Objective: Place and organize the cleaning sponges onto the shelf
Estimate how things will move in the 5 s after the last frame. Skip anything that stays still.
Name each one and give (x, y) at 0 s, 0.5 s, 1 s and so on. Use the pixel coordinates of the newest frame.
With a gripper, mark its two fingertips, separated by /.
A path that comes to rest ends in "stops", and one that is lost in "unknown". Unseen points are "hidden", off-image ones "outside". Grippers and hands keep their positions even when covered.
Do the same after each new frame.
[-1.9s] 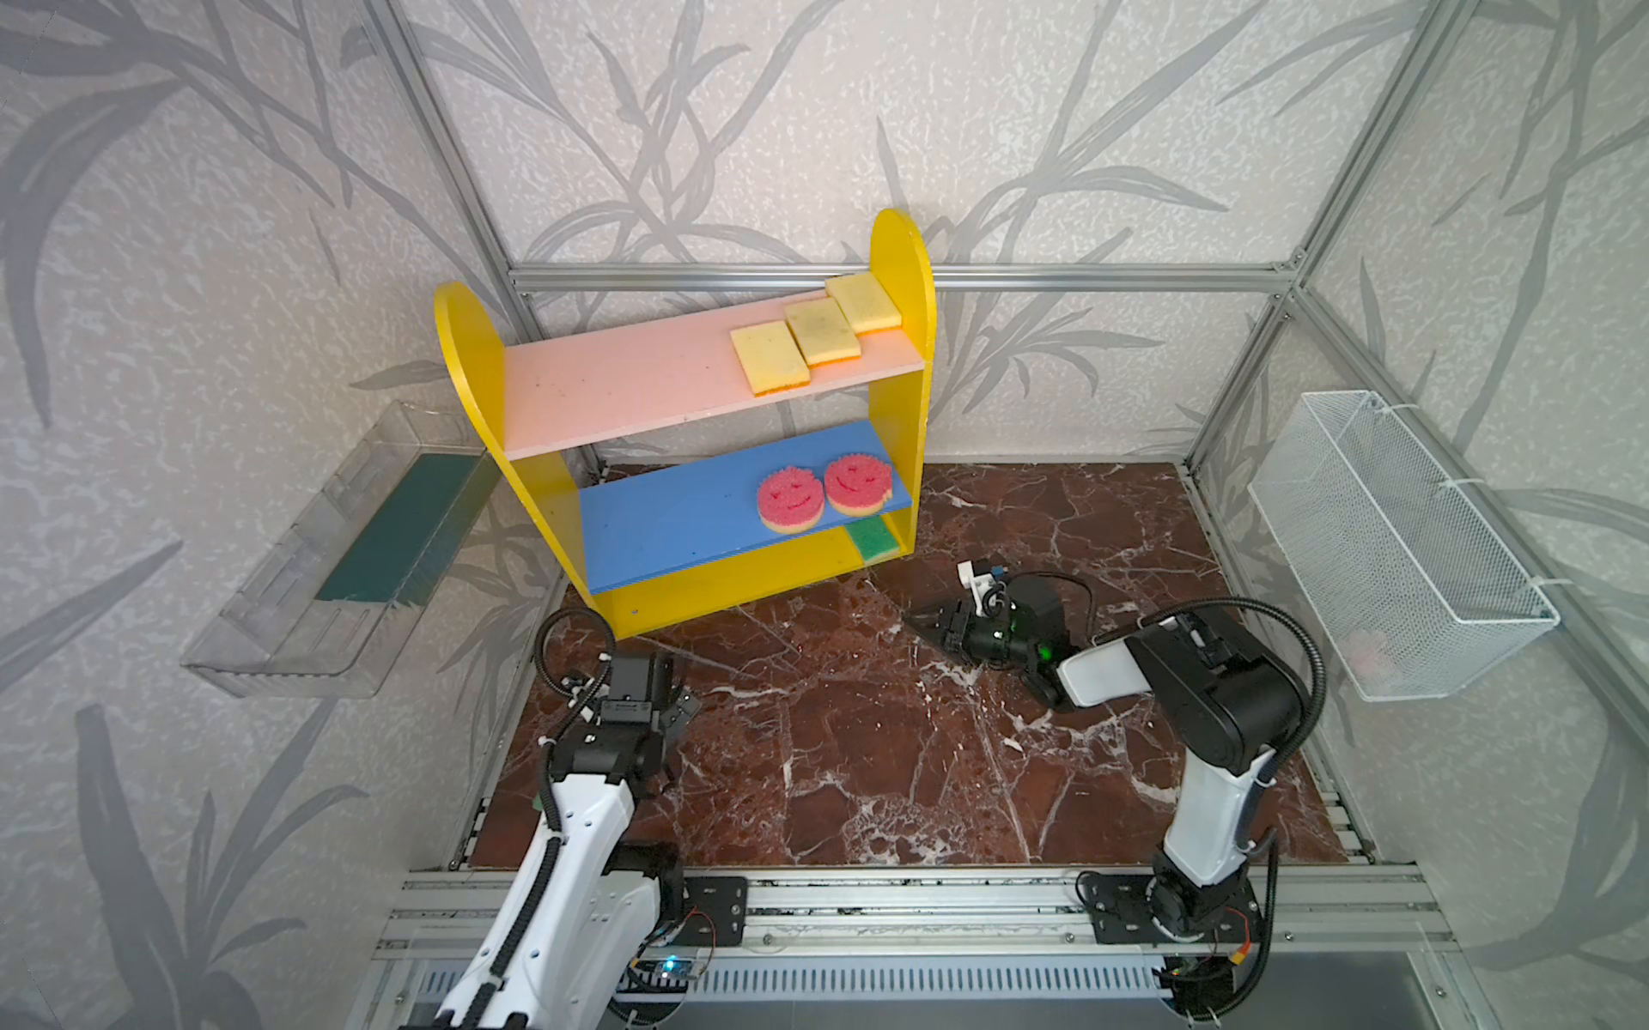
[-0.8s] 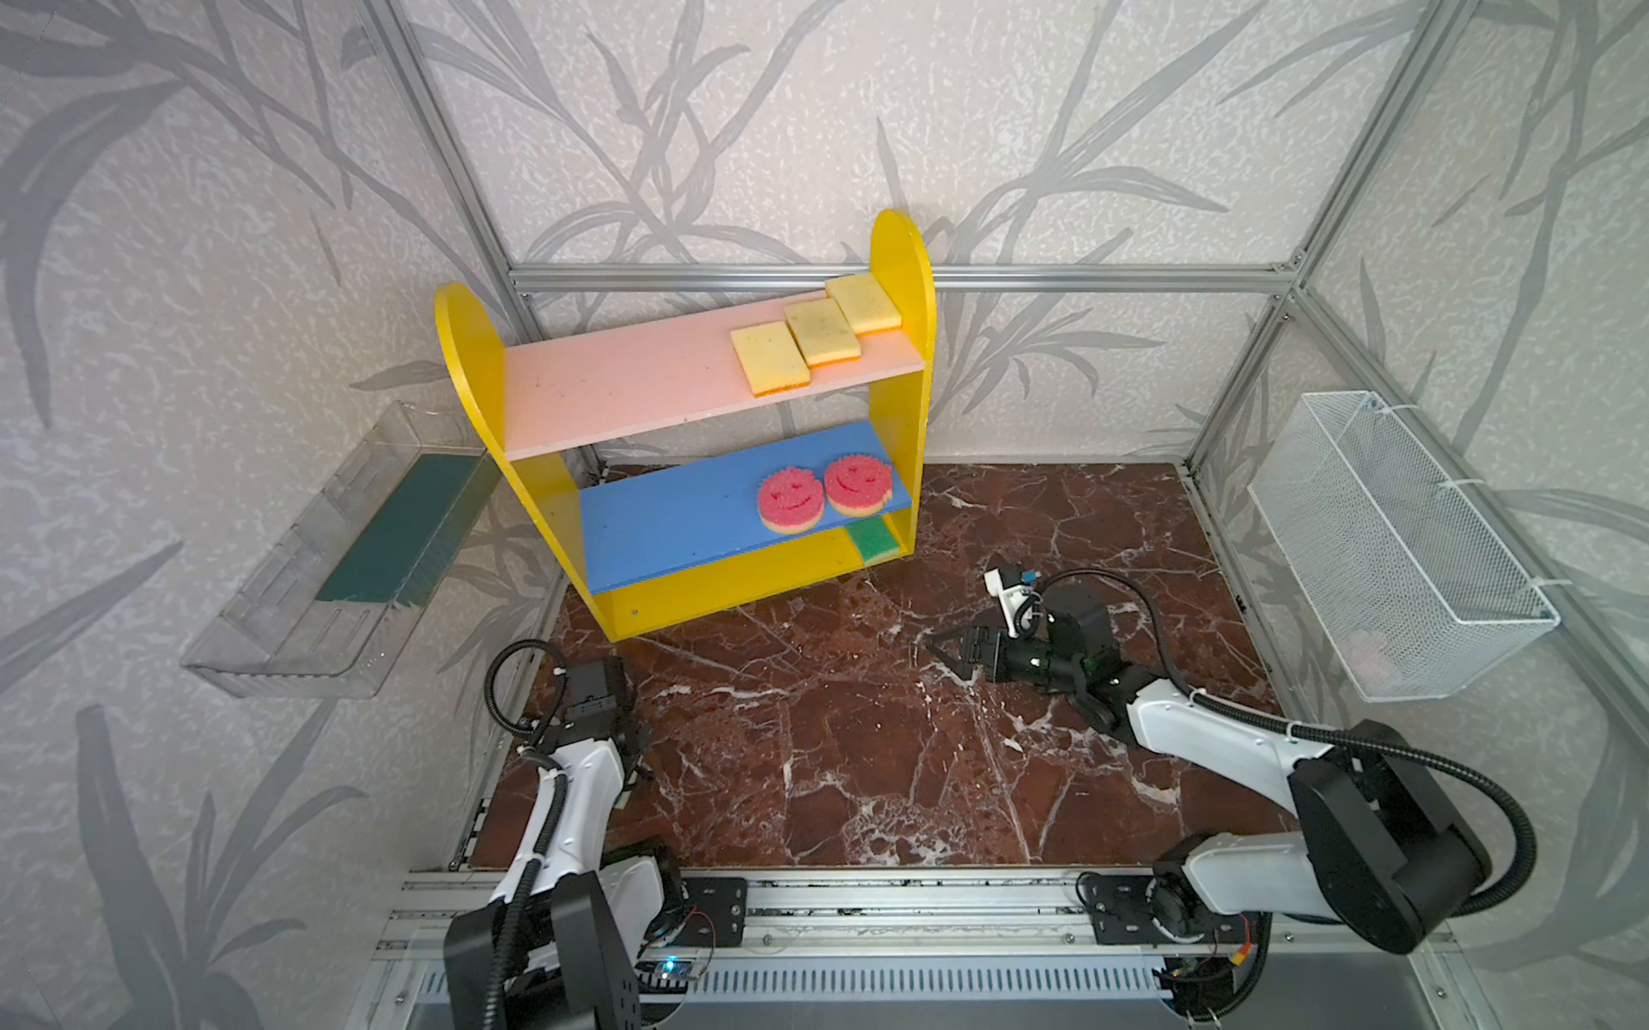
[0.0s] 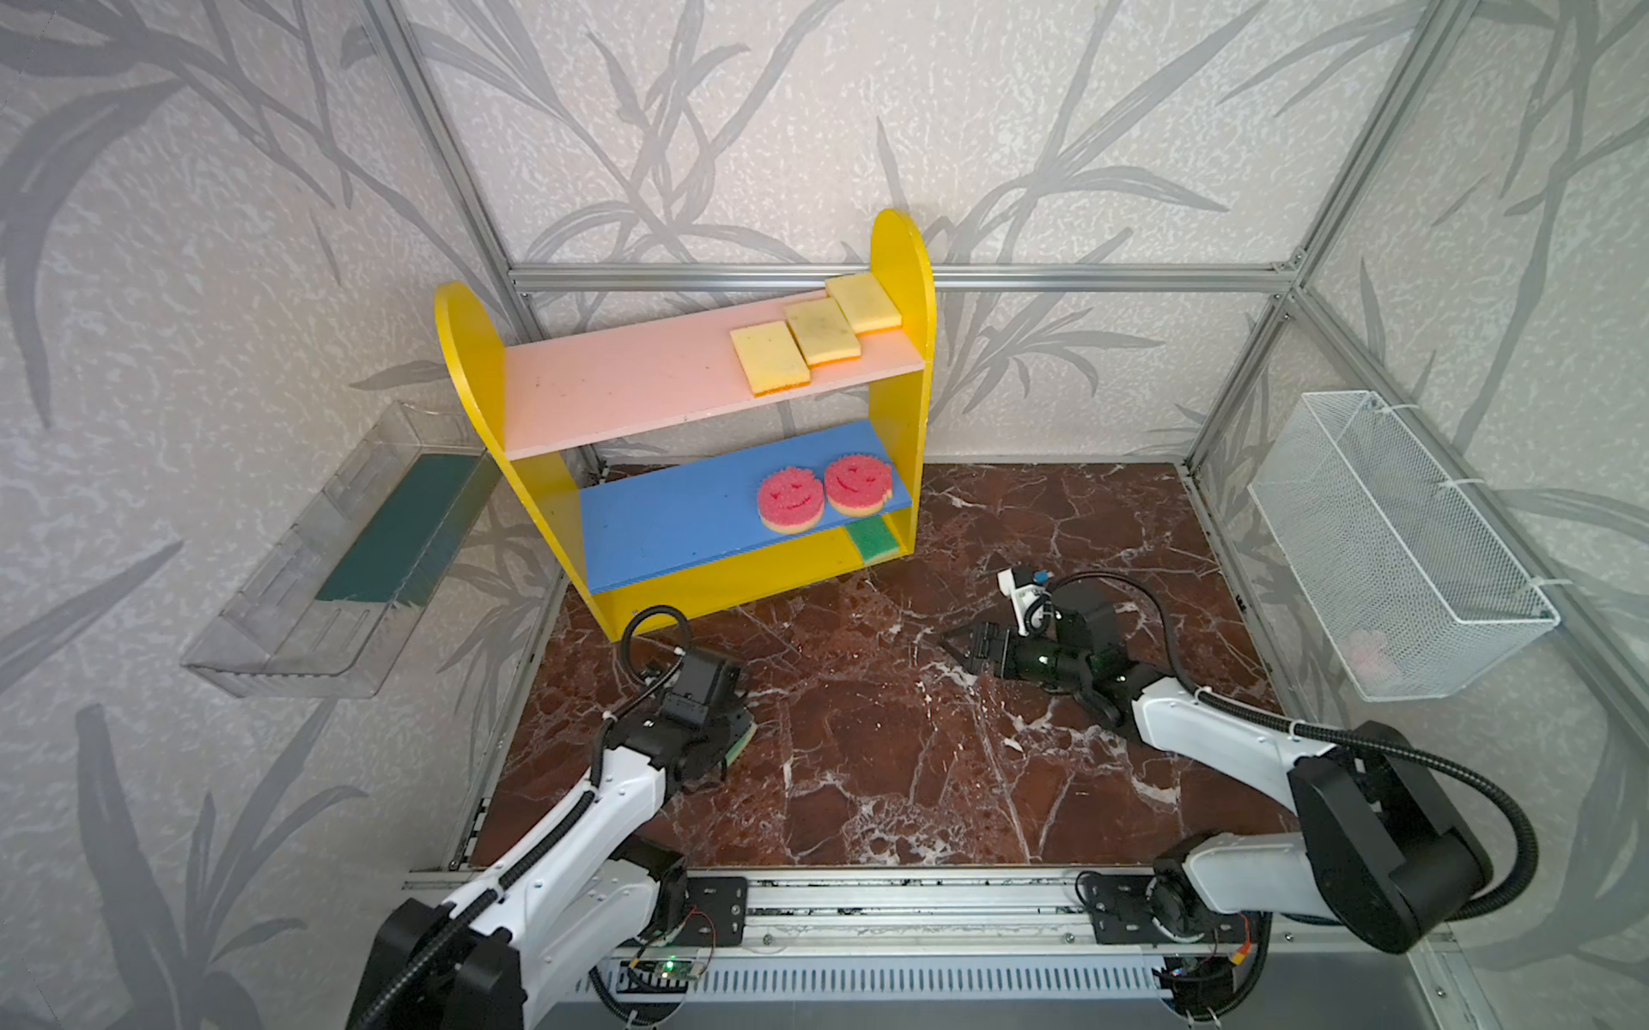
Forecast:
green scouring sponge: (729, 736) (758, 724) (758, 724) (755, 713) (755, 711) (784, 674) (818, 590) (829, 563) (834, 553) stops
robot's left gripper: (721, 729)/(734, 715) (835, 662)/(872, 637) (760, 663)/(804, 633) (685, 718)/(728, 682) (684, 728)/(727, 692) (685, 723)/(726, 687) (692, 706)/(735, 673) stops
robot's right gripper: (940, 639)/(978, 645) (951, 651)/(990, 657) (888, 696)/(922, 687) (781, 722)/(808, 708) (773, 729)/(789, 720) (803, 704)/(805, 704) (845, 608)/(846, 608) (853, 581)/(854, 581) (843, 569)/(852, 569) (839, 569)/(865, 568) (834, 590)/(867, 584)

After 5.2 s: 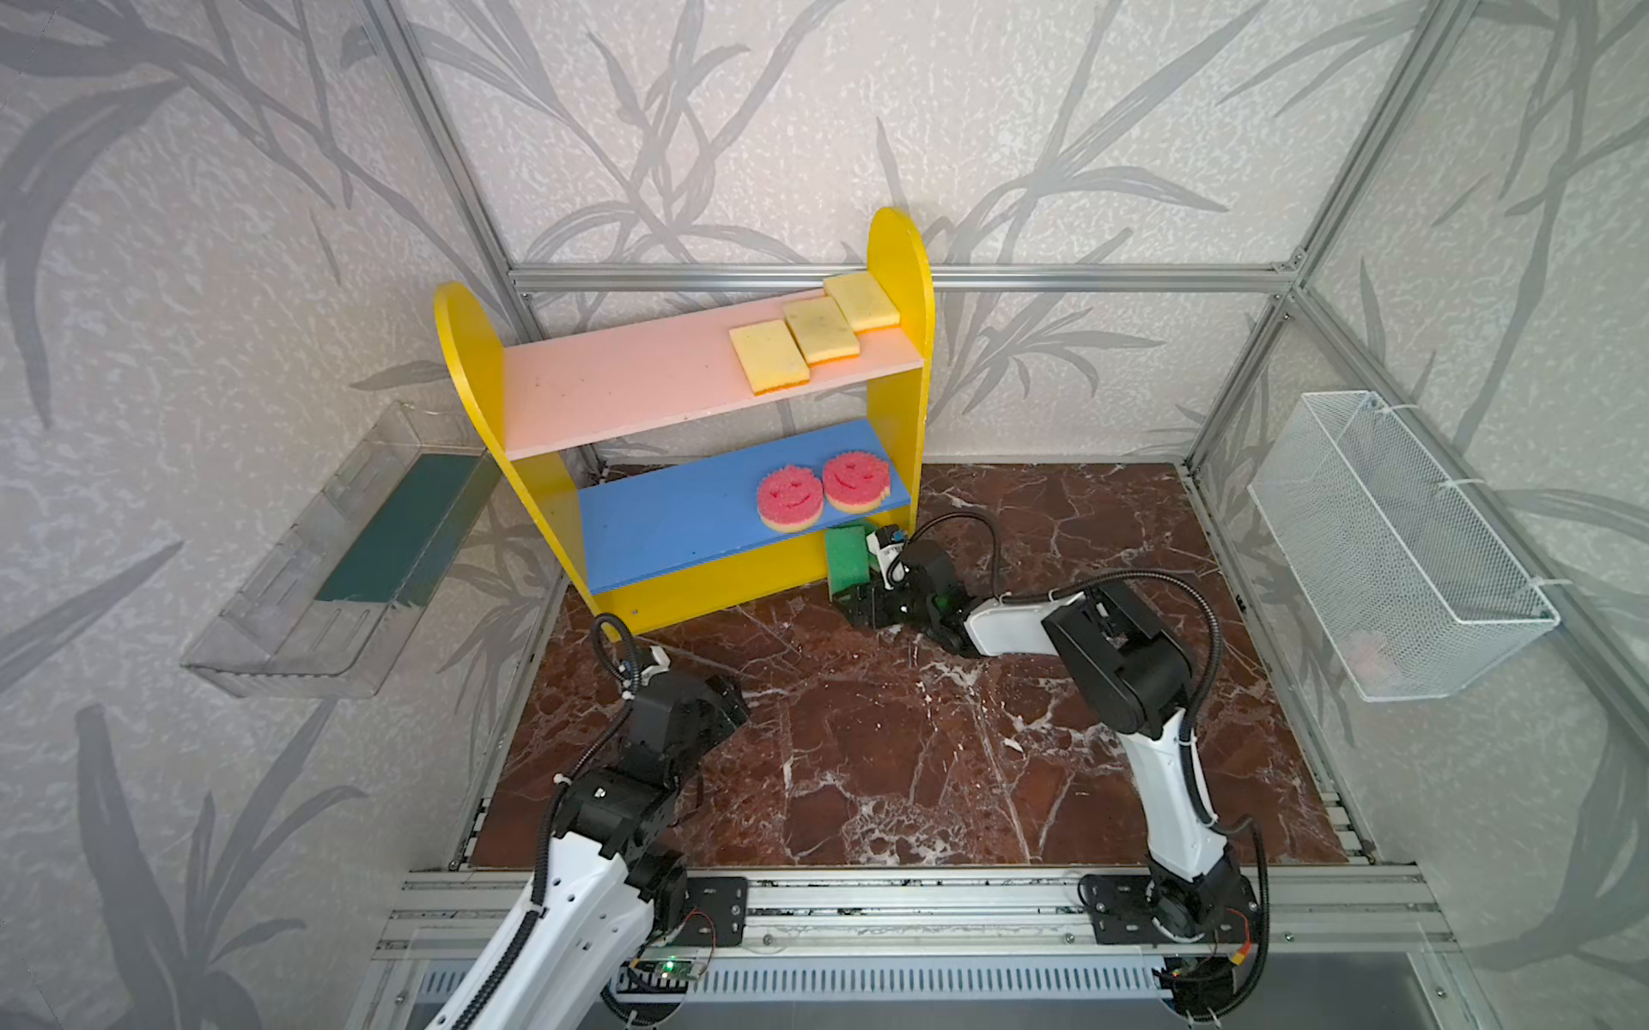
robot's right gripper: (835, 598)/(870, 590) (846, 611)/(882, 598) (854, 604)/(866, 601) (859, 586)/(860, 586) (860, 564)/(862, 564) (854, 571)/(875, 568) (855, 576)/(871, 578) (855, 575)/(862, 576) (855, 576)/(857, 576) (843, 585)/(846, 585) (831, 576)/(847, 575)

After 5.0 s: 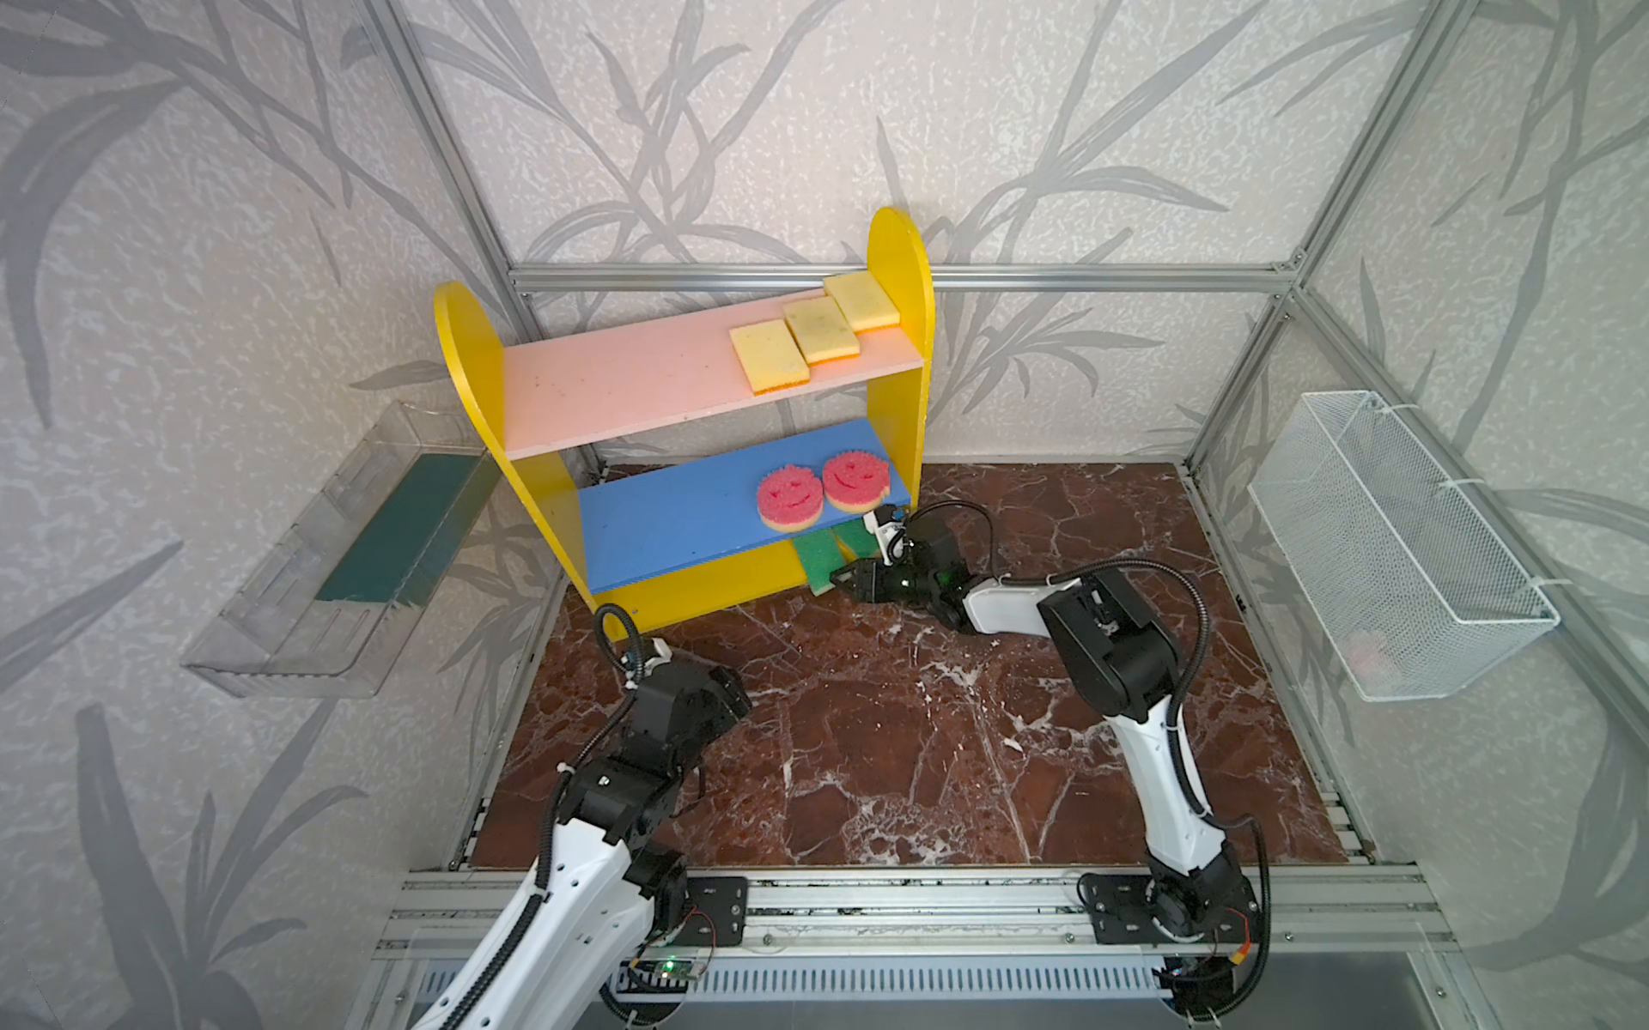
robot's left gripper: (693, 706)/(736, 675) (698, 709)/(741, 679) (732, 691)/(750, 679) (793, 637)/(802, 631) (809, 610)/(815, 606) (818, 591)/(823, 588) (826, 593)/(831, 589) (784, 610)/(821, 585) (744, 644)/(791, 621) (729, 682)/(777, 659) (723, 691)/(772, 668)
robot's right gripper: (831, 576)/(847, 575) (832, 584)/(863, 581) (852, 588)/(885, 583) (913, 604)/(935, 604) (942, 627)/(963, 624) (942, 633)/(963, 631) (939, 636)/(960, 635) (901, 611)/(921, 618) (852, 589)/(870, 600) (854, 581)/(865, 589) (857, 583)/(858, 584)

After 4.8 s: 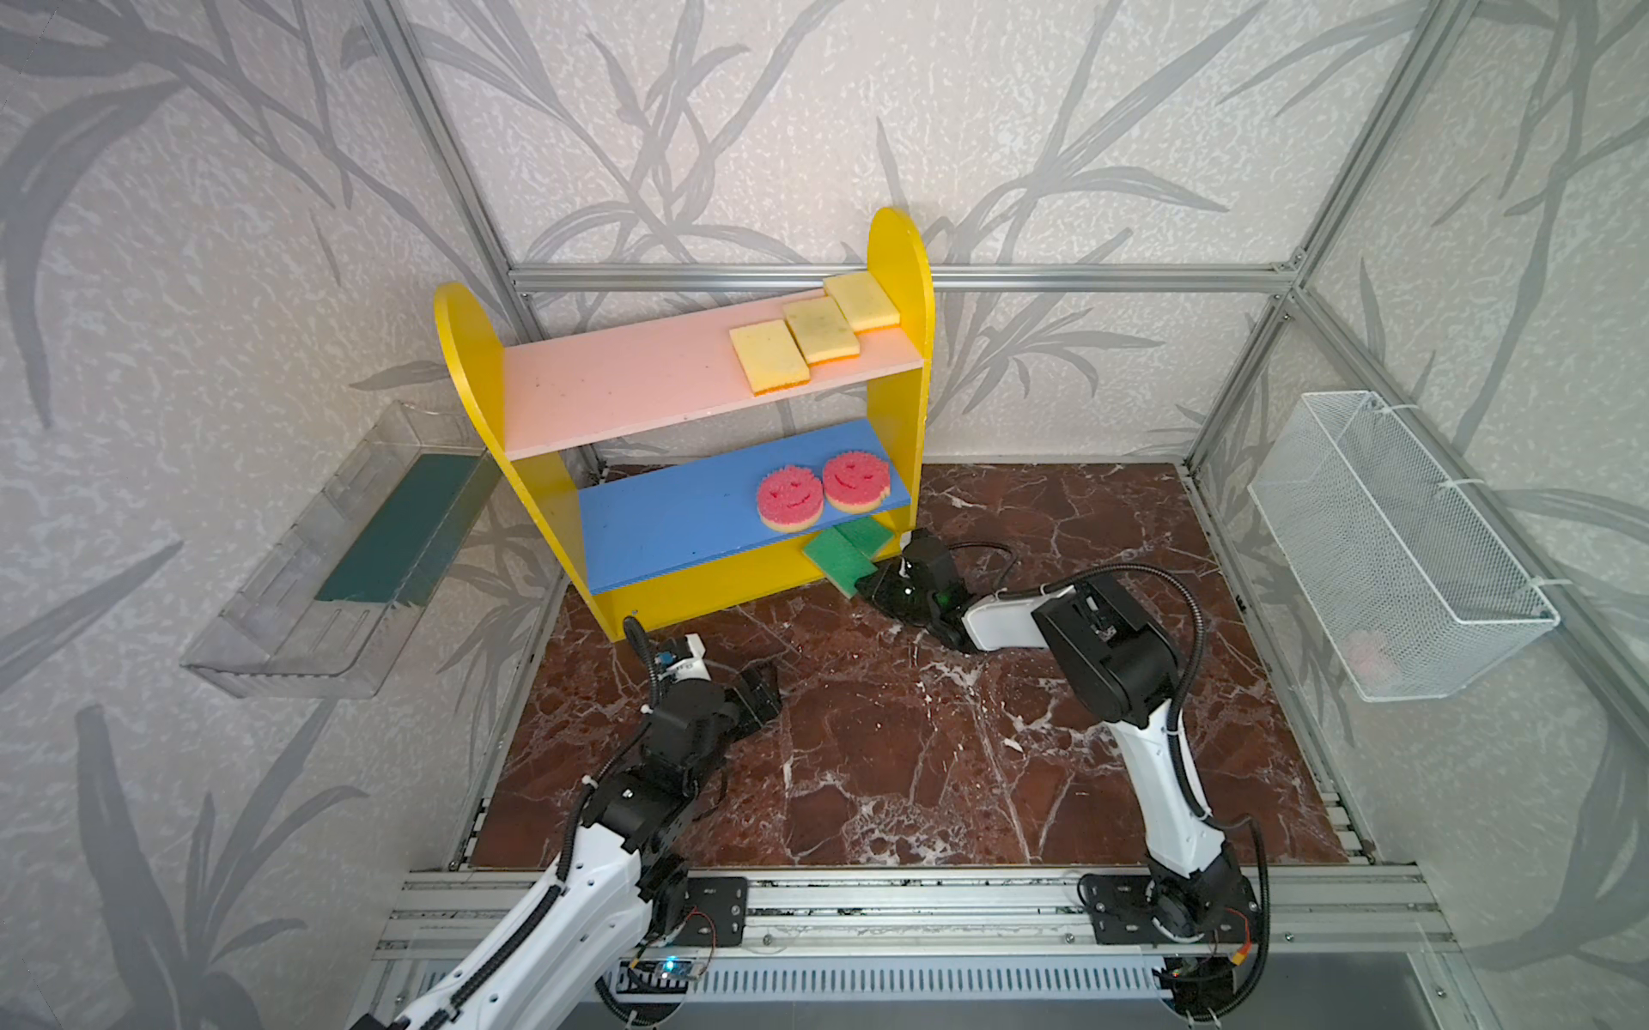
robot's left gripper: (726, 690)/(774, 667) (721, 696)/(770, 673) (721, 696)/(770, 673) (721, 697)/(770, 674) (721, 700)/(771, 677) (737, 693)/(770, 676) (776, 650)/(777, 649) (801, 601)/(803, 600) (811, 576)/(812, 575) stops
robot's right gripper: (857, 583)/(861, 586) (854, 583)/(855, 584) (846, 592)/(847, 592) (846, 588)/(846, 588) (841, 566)/(856, 575) (841, 574)/(869, 590) (896, 598)/(927, 614) (943, 636)/(982, 636) (940, 653)/(979, 655) stops

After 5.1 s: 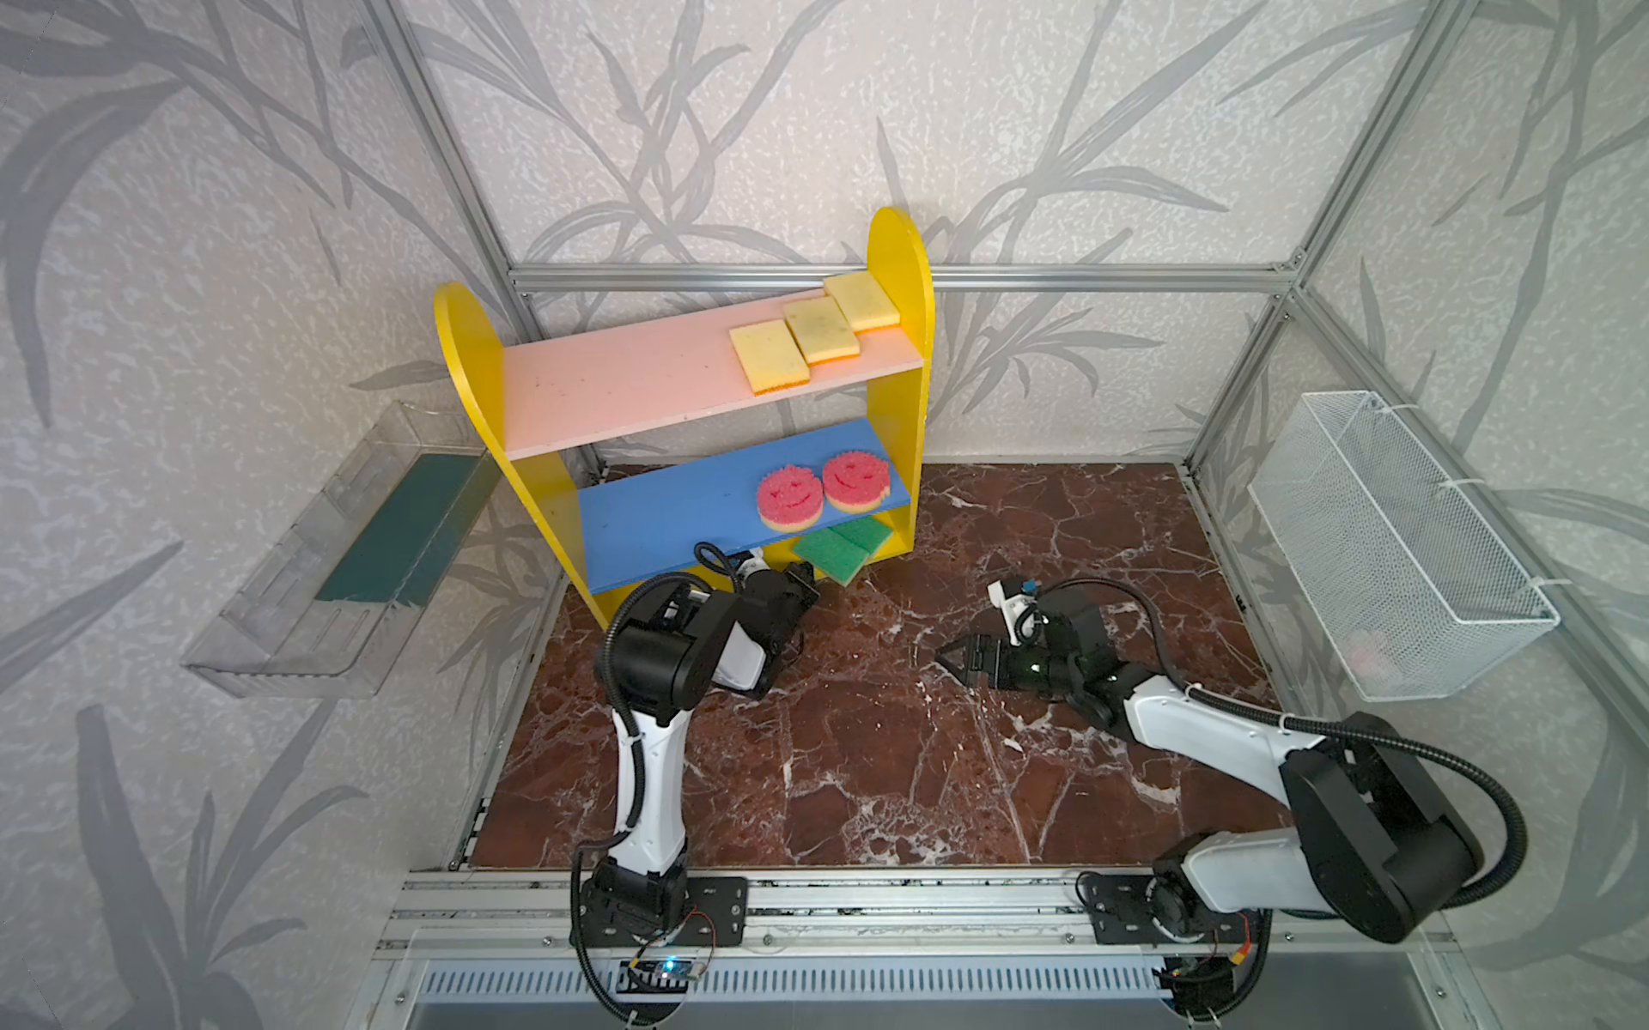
robot's left gripper: (807, 565)/(808, 564) (803, 570)/(803, 569) (809, 562)/(809, 561) (813, 553)/(813, 553) (803, 565)/(813, 554) (789, 603)/(805, 589) (782, 626)/(798, 612) stops
robot's right gripper: (937, 655)/(976, 658) (937, 654)/(975, 658) (937, 653)/(975, 656) (936, 654)/(974, 658) (940, 658)/(958, 661) (889, 589)/(893, 591) (853, 576)/(856, 578) (839, 574)/(841, 576) (831, 576)/(833, 577) (815, 580)/(823, 585) (852, 568)/(863, 578)

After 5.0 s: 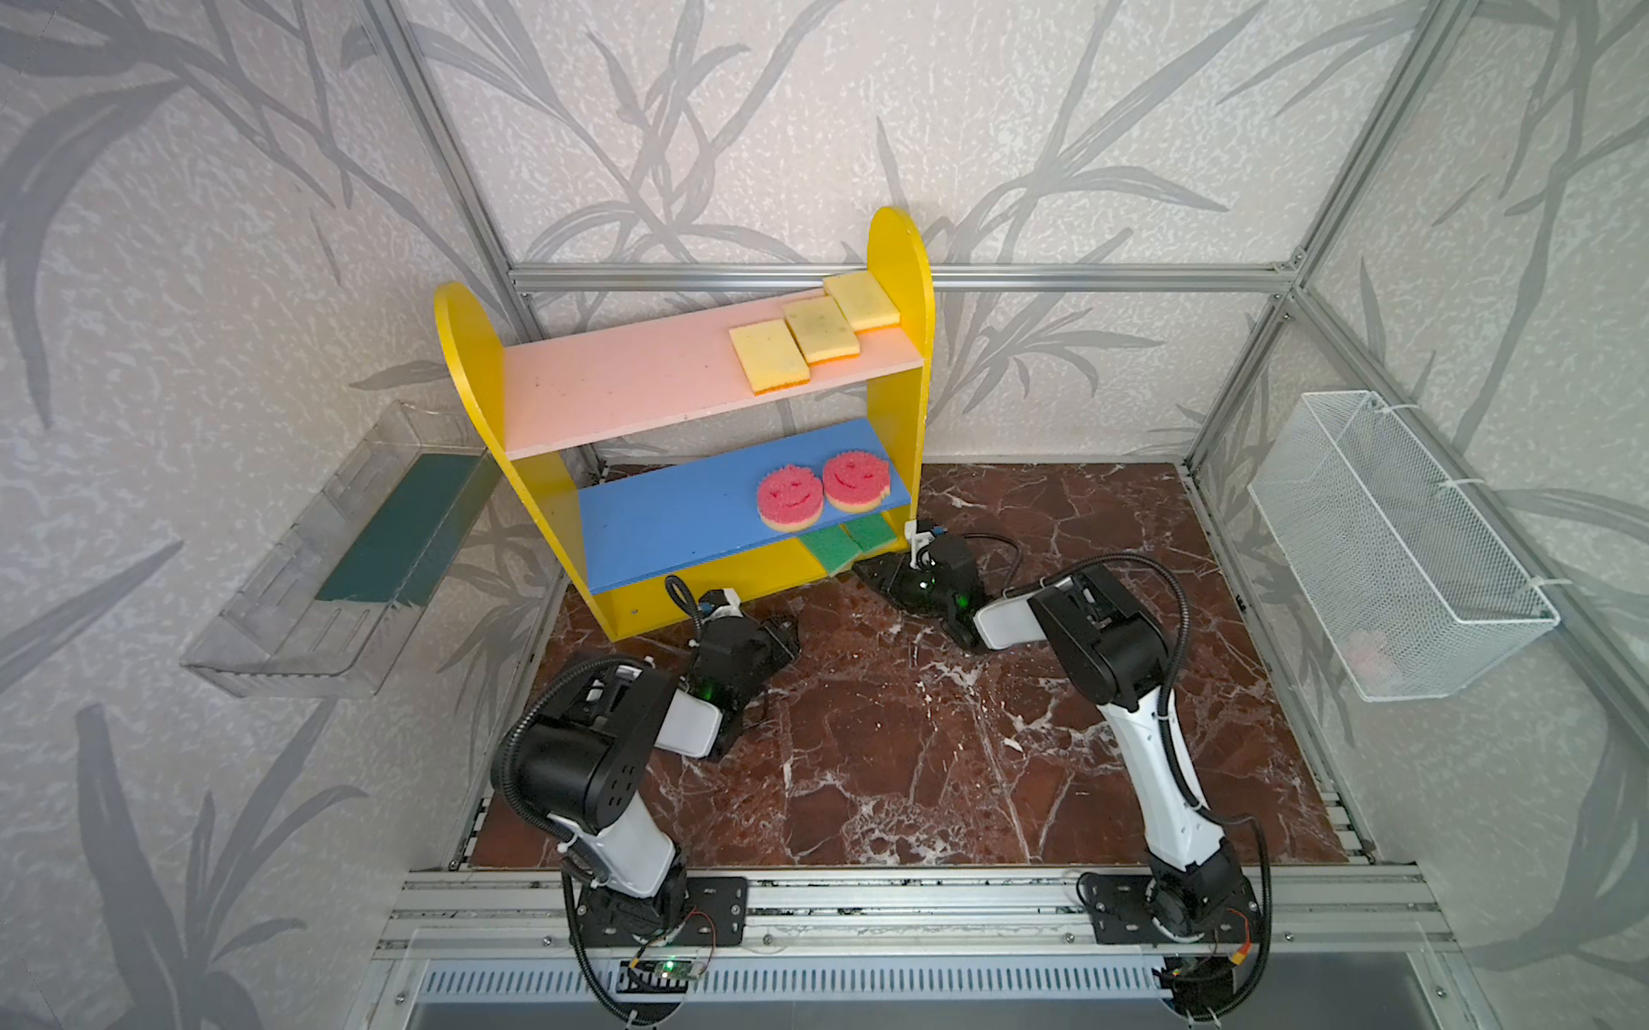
robot's right gripper: (852, 567)/(863, 577) (841, 560)/(849, 569) (836, 558)/(844, 566) (830, 561)/(836, 569) (831, 563)/(832, 565) (814, 568)/(819, 574) (818, 561)/(829, 575) (826, 558)/(834, 569) (827, 560)/(827, 561) (818, 565)/(819, 566) (814, 568)/(814, 569)

